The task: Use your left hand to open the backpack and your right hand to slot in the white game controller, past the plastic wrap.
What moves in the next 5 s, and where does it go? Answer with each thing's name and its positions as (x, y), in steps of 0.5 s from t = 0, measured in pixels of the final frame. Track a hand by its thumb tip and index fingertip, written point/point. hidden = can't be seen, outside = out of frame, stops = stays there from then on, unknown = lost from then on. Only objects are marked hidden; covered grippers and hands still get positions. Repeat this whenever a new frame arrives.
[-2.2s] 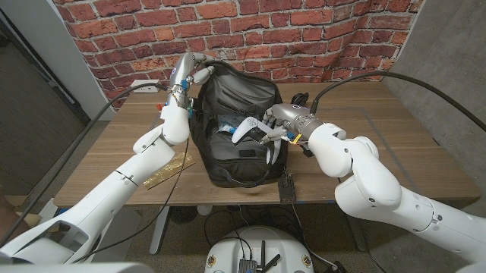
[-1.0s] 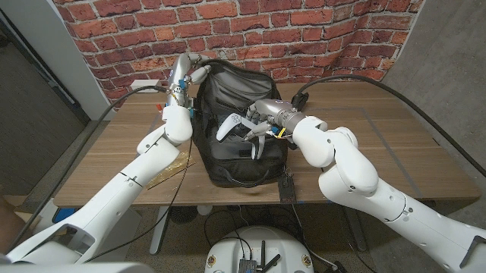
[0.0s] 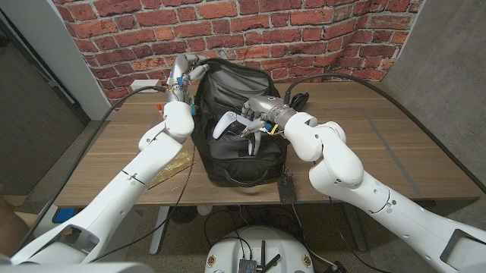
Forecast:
white game controller: (238, 130) (236, 130) (235, 130) (235, 131) (236, 131) (239, 132) (240, 133) (242, 134) (243, 135) (243, 138) (243, 139)

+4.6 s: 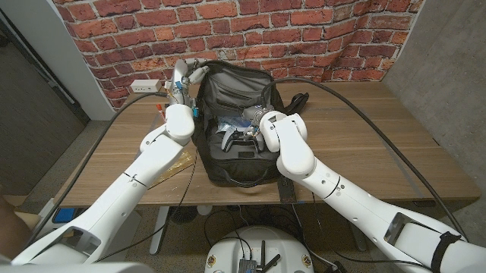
right robot hand: (245, 140)/(242, 118) (241, 142)/(241, 116) (237, 142)/(239, 114) (236, 142)/(238, 115) (238, 143)/(240, 116) (243, 145)/(244, 119) (248, 146)/(250, 120) (254, 146)/(255, 121) (261, 146)/(263, 122) (271, 144)/(273, 123) (282, 138)/(286, 118)

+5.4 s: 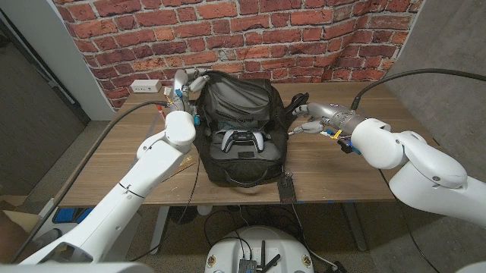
left robot hand: (208, 77)/(210, 71) (205, 80)/(207, 74) (203, 84)/(207, 79) (203, 89)/(207, 85) (202, 92)/(207, 88) (202, 95)/(208, 91) (201, 98)/(209, 94) (203, 100)/(210, 95) (204, 102)/(211, 96) (205, 104)/(213, 97) (206, 108)/(215, 100)
right robot hand: (289, 133)/(293, 113) (292, 129)/(297, 109) (294, 124)/(299, 106) (294, 121)/(299, 104) (294, 117)/(299, 101) (294, 113)/(299, 98) (295, 109)/(300, 95) (294, 107)/(300, 94) stops

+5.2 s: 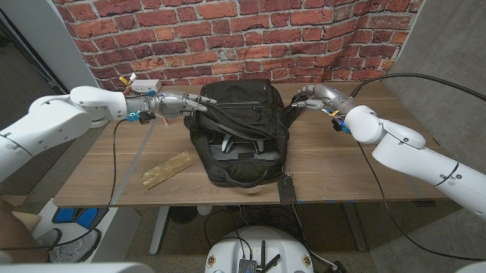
left robot hand: (207, 109)/(216, 102) (210, 112)/(219, 103) (213, 114)/(221, 104) (212, 109)/(220, 99) (210, 102)/(218, 92) (208, 94)/(214, 83) (204, 89)/(209, 78) (199, 87)/(203, 76) (191, 85)/(194, 74) (179, 84)/(181, 74) (172, 85)/(172, 74)
right robot hand: (292, 105)/(297, 93) (292, 105)/(297, 93) (293, 105)/(299, 93) (295, 104)/(301, 93) (298, 103)/(304, 93) (299, 101)/(307, 91) (301, 96)/(308, 89) (304, 91)/(309, 86) (309, 90)/(309, 84) (313, 94)/(309, 81) (312, 94)/(310, 80)

